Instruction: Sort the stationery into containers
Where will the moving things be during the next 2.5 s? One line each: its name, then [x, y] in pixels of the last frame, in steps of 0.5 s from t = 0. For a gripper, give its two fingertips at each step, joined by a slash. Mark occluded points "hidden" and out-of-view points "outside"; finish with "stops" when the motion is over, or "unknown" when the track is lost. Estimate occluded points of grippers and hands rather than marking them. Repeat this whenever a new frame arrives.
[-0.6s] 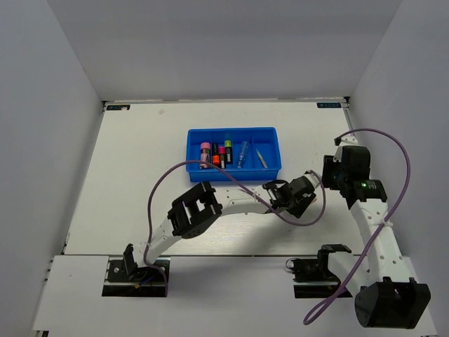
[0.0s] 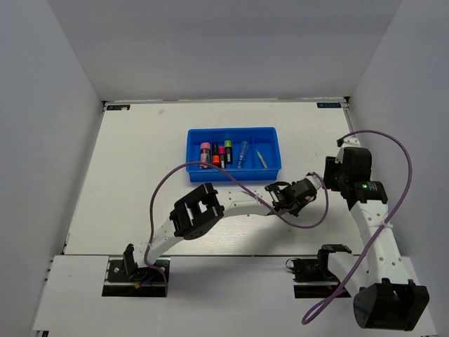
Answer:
robot's left gripper: [294, 204]/[298, 207] [280, 210]/[282, 212] [270, 191]/[271, 193] [262, 146]/[264, 146] [260, 152]/[263, 152] [261, 154]/[261, 154]
robot's right gripper: [326, 180]/[339, 181] [318, 179]/[336, 180] [324, 179]/[324, 179] [320, 181]/[321, 181] [318, 180]/[322, 181] [308, 183]/[325, 183]

